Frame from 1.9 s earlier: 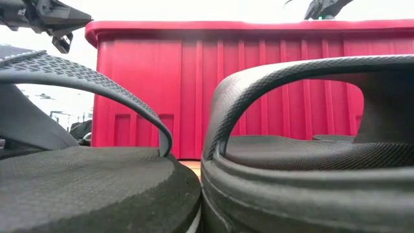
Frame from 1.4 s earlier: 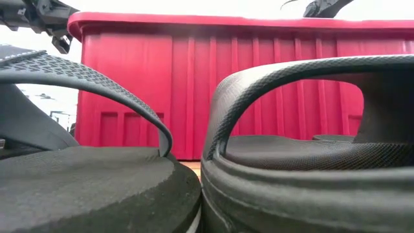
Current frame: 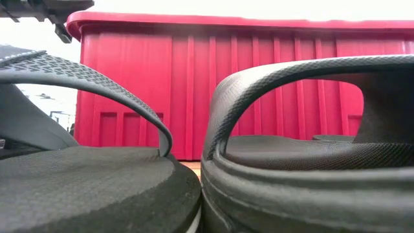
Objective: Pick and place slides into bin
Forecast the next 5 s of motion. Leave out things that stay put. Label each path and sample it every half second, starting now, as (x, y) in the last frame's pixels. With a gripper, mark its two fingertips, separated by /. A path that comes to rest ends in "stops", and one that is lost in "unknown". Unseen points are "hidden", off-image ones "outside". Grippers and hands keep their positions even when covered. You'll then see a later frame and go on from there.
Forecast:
red plastic bin: (250, 87) (250, 87) (250, 87) (250, 87) (250, 87) (250, 87) (250, 88) (250, 90) (250, 90) (250, 90) (240, 90)
robot's left gripper: outside outside outside outside outside outside (126, 10)/(126, 7) (124, 24)/(123, 22) outside outside outside
robot's right gripper: outside outside outside outside outside (341, 2)/(341, 2) outside (344, 6)/(344, 6) (357, 47)/(357, 47) (346, 71)/(346, 71) (329, 84)/(329, 84)

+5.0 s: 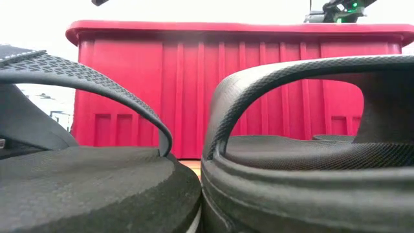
robot's right gripper: (329, 84)/(329, 84) (327, 78)/(327, 78) (323, 12)/(323, 12) outside outside outside outside outside outside outside outside

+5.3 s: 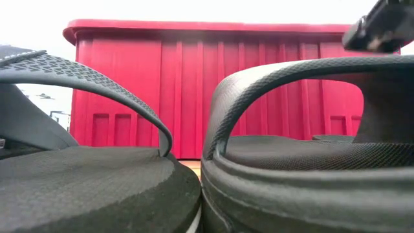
black slide sandal: (365, 146) (380, 106) (394, 66) (409, 26) hidden hidden (264, 13) hidden hidden hidden hidden
robot's right gripper: outside outside outside outside outside outside outside (245, 50)/(244, 50) (228, 70)/(228, 70) (232, 84)/(232, 84) (230, 112)/(230, 112)

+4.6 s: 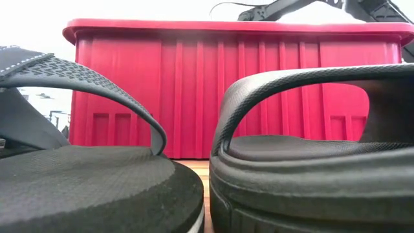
robot's right gripper: (231, 87)/(231, 87) (230, 113)/(230, 113) (226, 113)/(224, 114) (228, 109)/(224, 112) (226, 110)/(226, 111) (217, 85)/(217, 86) (222, 96)/(222, 96) (219, 119)/(219, 119) (236, 127)/(236, 127) (238, 124)/(238, 124) (224, 74)/(224, 74)

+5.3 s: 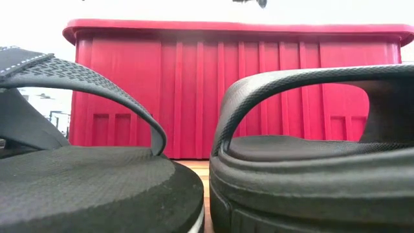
black slide sandal: (318, 150) (318, 150) (318, 150) (318, 150) (318, 150) (318, 150) (318, 150) (318, 150) (318, 152) (286, 77) (254, 1)
robot's right gripper: outside outside outside outside outside (334, 3)/(317, 53) (355, 41)/(331, 87) (327, 66)/(311, 109) (314, 70)/(304, 100) outside outside

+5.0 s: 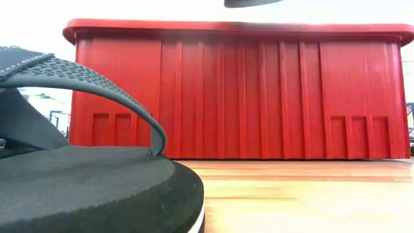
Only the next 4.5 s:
black slide sandal: (254, 1) (235, 7) (221, 15) (217, 27) (225, 38) (225, 40) (219, 41) (217, 37) hidden hidden
robot's left gripper: outside outside outside outside outside (209, 6)/(206, 0) (211, 18)/(207, 15) (209, 21)/(208, 20) (207, 19)/(207, 19) (199, 23)/(199, 23)
robot's right gripper: outside outside outside (222, 3)/(222, 3) (228, 22)/(228, 22) (227, 30)/(227, 31) (222, 23)/(222, 24) (220, 17)/(220, 18) (220, 14)/(219, 16) (226, 24)/(226, 30)

